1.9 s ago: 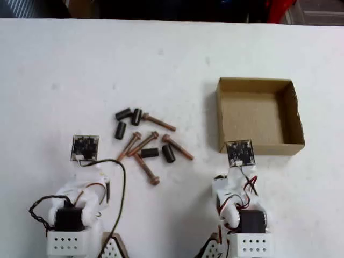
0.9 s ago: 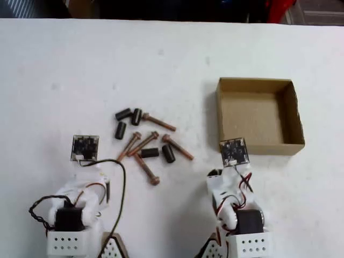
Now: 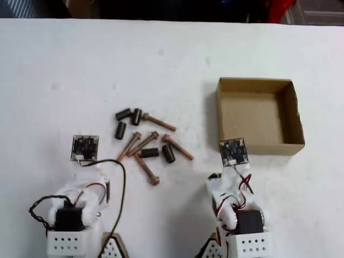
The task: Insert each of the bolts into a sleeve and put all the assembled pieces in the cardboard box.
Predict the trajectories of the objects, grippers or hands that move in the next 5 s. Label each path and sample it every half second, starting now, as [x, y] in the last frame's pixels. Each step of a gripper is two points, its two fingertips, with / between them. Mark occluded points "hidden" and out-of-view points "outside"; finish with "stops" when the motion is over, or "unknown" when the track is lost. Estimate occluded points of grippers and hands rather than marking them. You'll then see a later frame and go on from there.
right gripper: [214, 174]/[219, 174] [223, 163]/[229, 164] [234, 147]/[240, 147] [240, 127]/[247, 128] [235, 111]/[242, 110] [209, 106]/[217, 103] [184, 127]/[196, 123] [181, 124]/[195, 119] [183, 126]/[198, 119] [180, 144]/[195, 135] [176, 161]/[191, 152]

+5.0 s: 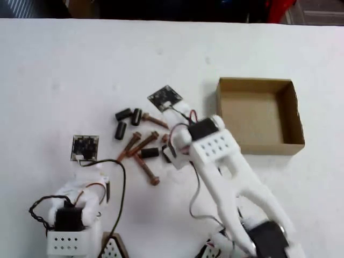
black sleeve: [168, 154] [168, 154] [168, 154] hidden hidden hidden hidden [180, 138] [181, 132] [183, 133] [185, 134]
left gripper: [97, 177]/[101, 178] [97, 177]/[101, 178] [97, 177]/[101, 178] [97, 177]/[101, 178] [97, 177]/[101, 178] [97, 177]/[101, 178] [97, 177]/[101, 178] [97, 177]/[101, 178] [97, 177]/[101, 178] [97, 177]/[101, 178] [87, 177]/[91, 177]
right gripper: [176, 161]/[191, 152] [171, 159]/[184, 152] [166, 157]/[176, 152] [166, 155]/[175, 151] [169, 154]/[178, 149] [171, 150]/[181, 145] [173, 146]/[183, 139] [174, 140]/[185, 134] [175, 134]/[187, 128] [176, 134]/[188, 128] [177, 133]/[190, 128]

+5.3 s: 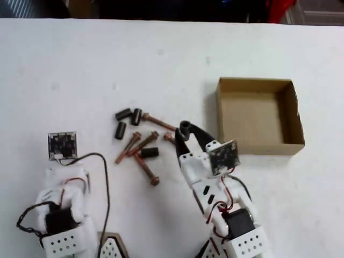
black sleeve: [185, 131] [185, 130] [185, 131] [185, 133] [189, 133] [195, 131] stops
left gripper: [72, 176]/[76, 176] [54, 158]/[58, 159] [63, 148]/[67, 151] [92, 144]/[96, 150] [115, 139]/[124, 149] [119, 139]/[132, 148] [121, 139]/[134, 147] [122, 139]/[136, 146] [124, 138]/[138, 146] [127, 140]/[137, 146] [128, 139]/[133, 143]
right gripper: [177, 128]/[191, 125] [177, 128]/[191, 125] [177, 129]/[191, 126] [178, 130]/[191, 127] [182, 130]/[195, 127] [188, 127]/[202, 125] stops

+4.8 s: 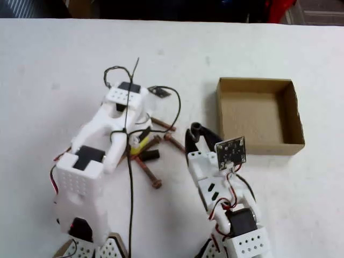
black sleeve: [196, 132] [196, 132] [189, 134] [175, 137] [165, 137] [163, 139] stops
rusty bolt: [127, 148] [126, 141] [119, 132] [113, 127] [124, 106] [140, 104] [141, 106] [153, 113] [152, 115] [154, 115] [159, 123]
left gripper: [128, 143]/[133, 147] [127, 134]/[133, 138] [122, 123]/[127, 126] [117, 114]/[123, 118] [121, 98]/[130, 99] [137, 97]/[149, 100] [138, 100]/[151, 102] [148, 106]/[162, 110] [147, 108]/[161, 111] [149, 108]/[162, 112] [154, 117]/[167, 121]
right gripper: [188, 129]/[202, 126] [188, 129]/[202, 126] [181, 132]/[195, 128] [167, 134]/[181, 130] [157, 137]/[171, 130] [155, 139]/[168, 132] stops

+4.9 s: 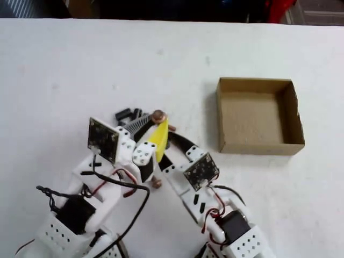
black sleeve: [163, 140] [162, 141] [162, 141] [164, 140] [173, 138] [190, 133] [216, 127] [241, 109] hidden hidden hidden
rusty bolt: [159, 120] [161, 133] [160, 135] [164, 139] [173, 137] [190, 132] [216, 126] [240, 111] [241, 114] [235, 117] [230, 118]
left gripper: [153, 114]/[167, 119] [156, 128]/[169, 132] [154, 126]/[185, 139] [140, 117]/[181, 133] [100, 106]/[139, 113] [72, 120]/[77, 121] [77, 139]/[81, 139] [86, 149]/[91, 149] [93, 157]/[97, 157] [95, 160]/[99, 160] [96, 162]/[100, 162]
right gripper: [156, 140]/[169, 132] [155, 140]/[168, 134] [155, 140]/[168, 133] [157, 140]/[170, 133] [165, 137]/[178, 131] [182, 131]/[196, 126] [207, 123]/[222, 119] [234, 108]/[247, 107] [236, 109]/[247, 109] [231, 109]/[245, 109] [227, 108]/[244, 108]

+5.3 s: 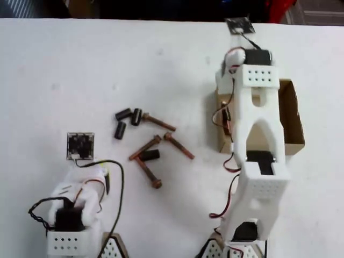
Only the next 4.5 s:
left gripper: [97, 163]/[101, 163] [97, 166]/[102, 166] [97, 166]/[102, 166] [91, 165]/[96, 165] [91, 165]/[95, 165] [87, 165]/[92, 165] [83, 164]/[87, 164] stops
right gripper: [224, 108]/[243, 108] [201, 86]/[221, 82] [166, 75]/[189, 64] [169, 131]/[187, 118] [158, 157]/[169, 142] [155, 163]/[157, 146] [152, 163]/[152, 149] [150, 161]/[150, 150] [153, 160]/[153, 151] [182, 149]/[185, 139]

